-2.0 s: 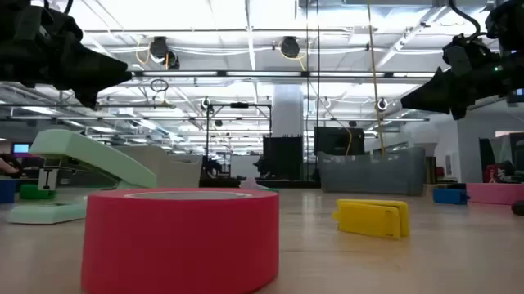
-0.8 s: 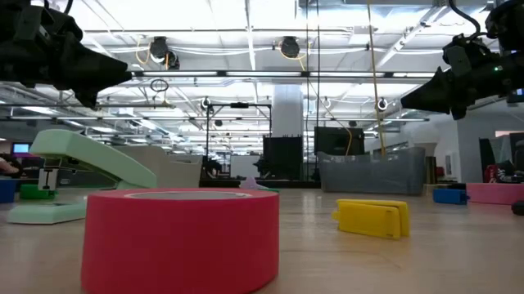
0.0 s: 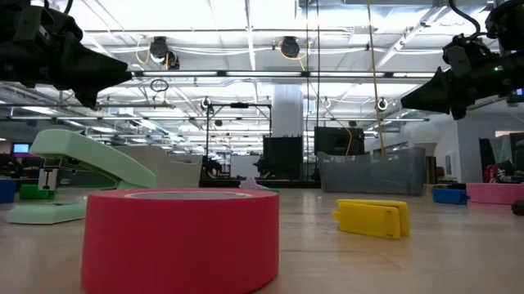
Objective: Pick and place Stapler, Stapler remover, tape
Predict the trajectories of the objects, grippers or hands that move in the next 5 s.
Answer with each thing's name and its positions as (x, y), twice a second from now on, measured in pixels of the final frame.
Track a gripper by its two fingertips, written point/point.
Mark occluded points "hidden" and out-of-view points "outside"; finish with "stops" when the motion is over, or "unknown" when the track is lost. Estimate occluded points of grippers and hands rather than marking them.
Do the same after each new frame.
robot's right gripper: (403, 109)/(404, 113) (403, 109)/(404, 113) (402, 109)/(404, 112) (402, 108)/(404, 111) (400, 100)/(402, 104) (399, 88)/(399, 93) (405, 77)/(404, 82) (469, 98)/(469, 103) (521, 138)/(522, 140) (506, 136)/(511, 139) (466, 135)/(486, 144)

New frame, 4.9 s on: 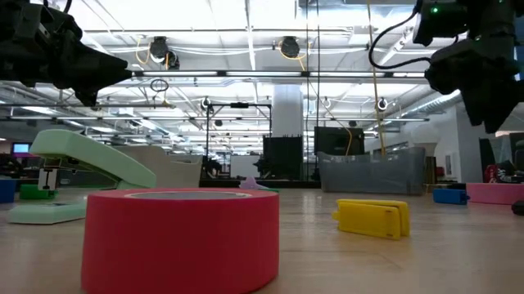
pink tape roll: (497, 194) (497, 194) (497, 194) (497, 193) (497, 192) (496, 190) (487, 161) (397, 55) (337, 10) (307, 11) (285, 14)
robot's left gripper: (131, 73)/(127, 65) (131, 76)/(126, 68) (131, 76)/(126, 68) (131, 76)/(126, 68) (131, 76)/(126, 68) (131, 76)/(126, 68) (132, 63)/(127, 54) (129, 36)/(123, 23) (128, 30)/(122, 16) (140, 48)/(136, 35) (170, 24)/(167, 12)
robot's right gripper: (476, 134)/(492, 141) (480, 160)/(505, 170) (486, 175)/(518, 184) (463, 179)/(490, 189) (468, 199)/(494, 206) (474, 202)/(488, 206) (482, 175)/(487, 177) (371, 35)/(372, 39) (332, 1)/(331, 5) (306, 5)/(304, 9) outside

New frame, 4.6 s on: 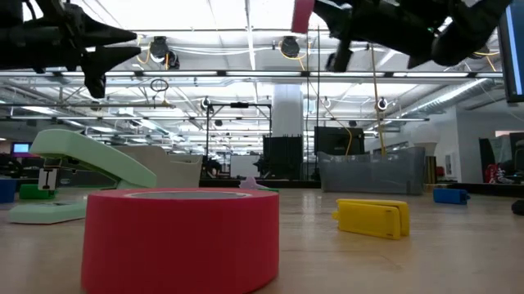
pink tape roll: (304, 11) (282, 14) (260, 16) (237, 19) (239, 15) (239, 13) (238, 13) (236, 14) (223, 20) (191, 37) (148, 43)
robot's left gripper: (142, 49)/(138, 36) (176, 19)/(173, 7) (213, 25)/(212, 12) (231, 35)/(232, 22) (231, 31)/(231, 17) (232, 34)/(232, 20) (232, 40)/(233, 17) (232, 27)/(232, 25) (232, 27)/(232, 25) (189, 58)/(189, 56) (140, 63)/(140, 61)
robot's right gripper: outside/(298, 4) outside outside/(234, 1) (235, 3)/(233, 8) outside/(236, 0) outside/(236, 0) outside outside/(235, 1) outside/(236, 3) outside/(249, 4) (260, 17)/(259, 19)

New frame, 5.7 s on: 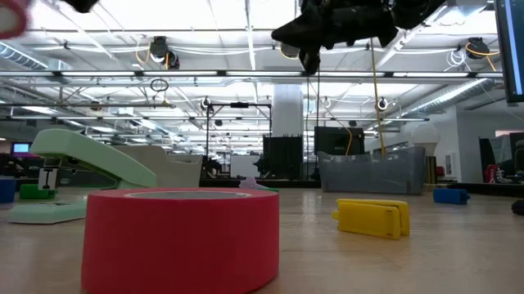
robot's right gripper: (274, 41)/(274, 41) (274, 40)/(274, 41) (273, 42)/(273, 42) (273, 42)/(273, 42) (273, 41)/(273, 41) (273, 39)/(273, 39) (289, 5)/(289, 6) outside (522, 31)/(522, 31) outside outside

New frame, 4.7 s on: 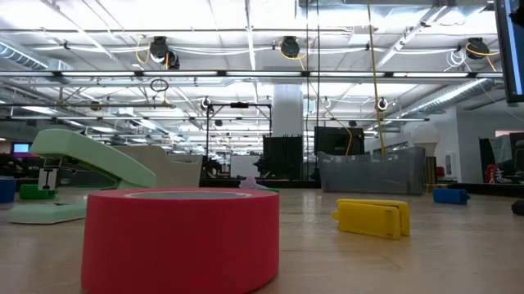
teal stapler: hidden hidden hidden hidden hidden hidden (450, 2) (362, 5) (358, 3) (354, 0) (354, 0)
robot's right gripper: outside outside outside outside outside outside (441, 14)/(444, 20) (338, 23)/(339, 28) (333, 18)/(334, 22) (341, 1)/(341, 6) (341, 2)/(341, 6)

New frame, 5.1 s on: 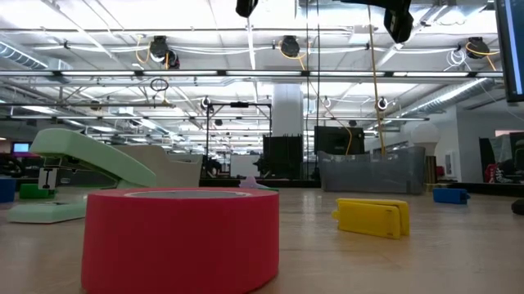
teal stapler: (354, 0) hidden hidden hidden (352, 0) hidden hidden hidden (350, 0) (349, 0) (309, 10)
robot's right gripper: (340, 1)/(340, 6) (341, 3)/(341, 8) outside/(340, 1) (331, 0)/(331, 5) outside/(331, 3) outside outside outside/(328, 2) outside/(329, 2) outside/(329, 3) outside/(353, 3)

